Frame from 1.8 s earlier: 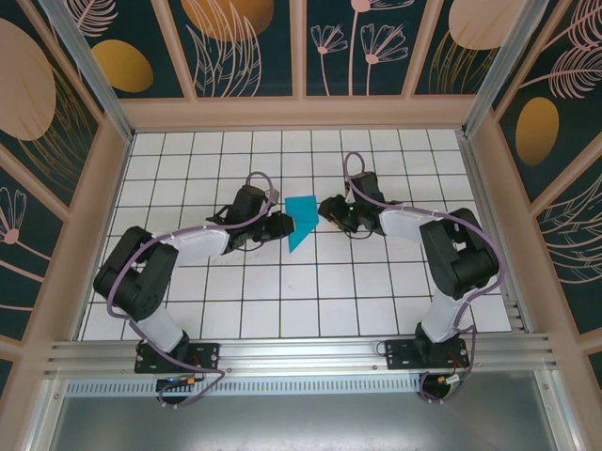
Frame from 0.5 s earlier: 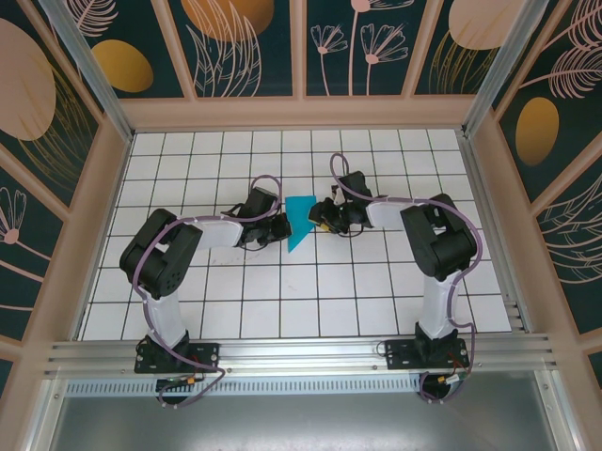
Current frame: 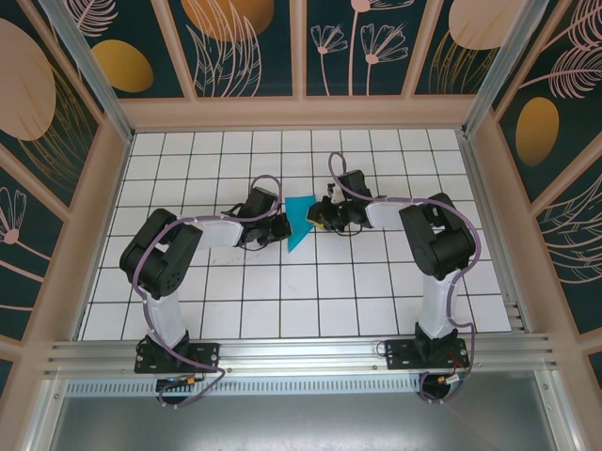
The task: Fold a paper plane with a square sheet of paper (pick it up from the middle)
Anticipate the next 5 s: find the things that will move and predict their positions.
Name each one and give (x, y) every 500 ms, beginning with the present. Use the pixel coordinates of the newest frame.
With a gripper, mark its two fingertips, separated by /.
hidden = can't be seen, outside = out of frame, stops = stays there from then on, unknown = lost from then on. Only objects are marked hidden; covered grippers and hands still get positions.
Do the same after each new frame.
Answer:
teal folded paper: (300, 218) (304, 214) (306, 215) (309, 216) (309, 217) (309, 219) (311, 220) (314, 223) stops
robot's left gripper: (287, 231)/(288, 231) (280, 223)/(287, 221) (275, 204)/(292, 205) (280, 210)/(296, 219) (290, 223)/(300, 232) (294, 225)/(298, 229) (297, 228)/(299, 230) (303, 228)/(304, 229) (303, 234)/(305, 235) stops
robot's right gripper: (307, 218)/(311, 221) (312, 218)/(312, 218) (314, 213)/(314, 213) (314, 213)/(315, 213) (311, 215)/(311, 215) (309, 220)/(310, 220) (313, 205)/(325, 217) (317, 215)/(326, 221) (314, 220)/(323, 225) stops

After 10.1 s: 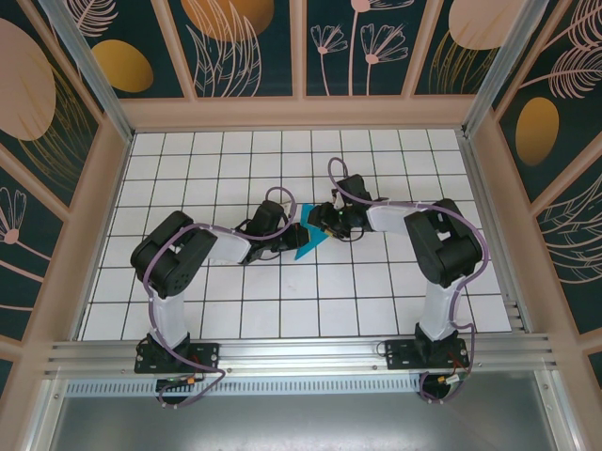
robot's left gripper: (307, 237)/(309, 237) (305, 237)/(312, 236) (301, 232)/(305, 231) (306, 233)/(309, 232) (302, 235)/(304, 235) (303, 236)/(306, 236) (300, 227)/(304, 226) (298, 230)/(306, 228) (306, 236)/(311, 235) (307, 237)/(310, 236) (301, 232)/(306, 231)

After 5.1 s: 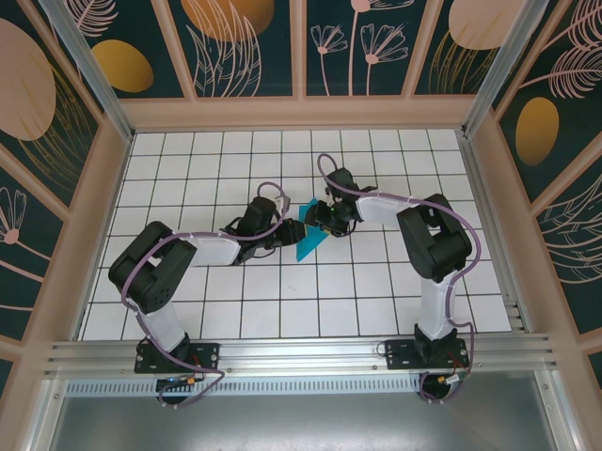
robot's left gripper: (301, 231)/(305, 230) (296, 232)/(304, 230) (302, 239)/(307, 238) (305, 236)/(306, 236) (311, 239)/(313, 239) stops
robot's right gripper: (310, 226)/(323, 231) (310, 225)/(323, 231) (310, 224)/(323, 230) (323, 225)/(335, 232) (321, 225)/(333, 230) (319, 227)/(331, 232) (320, 224)/(332, 231) (320, 223)/(332, 230) (322, 221)/(335, 227) (320, 221)/(331, 225) (322, 225)/(333, 230)

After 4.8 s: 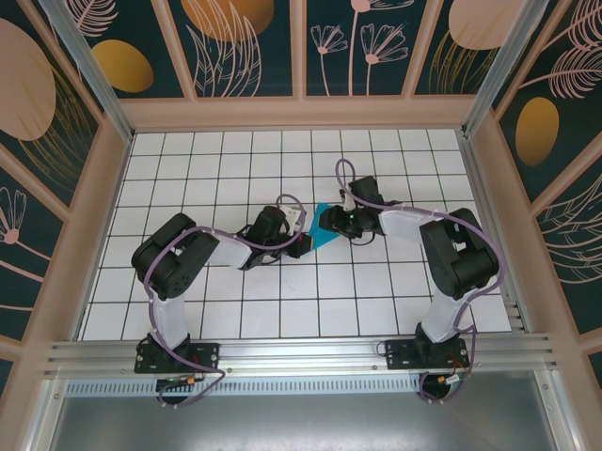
robot's left gripper: (311, 242)/(312, 242) (312, 240)/(313, 240) (312, 241)/(316, 241) (314, 239)/(318, 239) (307, 230)/(311, 230) (313, 233)/(316, 233) (314, 233)/(316, 233) (312, 234)/(314, 234) (312, 234)/(314, 234) (310, 231)/(311, 231) (312, 226)/(314, 226)

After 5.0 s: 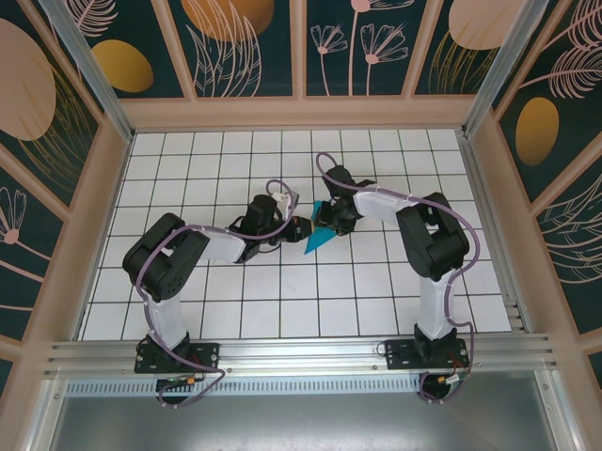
robot's left gripper: (312, 226)/(314, 226) (314, 226)/(315, 226) (315, 231)/(316, 231) (314, 235)/(315, 235) (313, 235)/(313, 235) (311, 236)/(312, 236) (311, 236)/(312, 236) (312, 236)/(312, 236) (312, 237)/(312, 237) (311, 238)/(311, 238) (305, 241)/(305, 241)
robot's right gripper: (321, 228)/(335, 232) (322, 228)/(335, 232) (322, 227)/(334, 232) (322, 227)/(334, 232) (322, 227)/(334, 232) (322, 227)/(334, 231) (327, 216)/(337, 221) (316, 217)/(319, 219) (319, 223)/(322, 224) (320, 223)/(323, 224) (313, 233)/(315, 234)

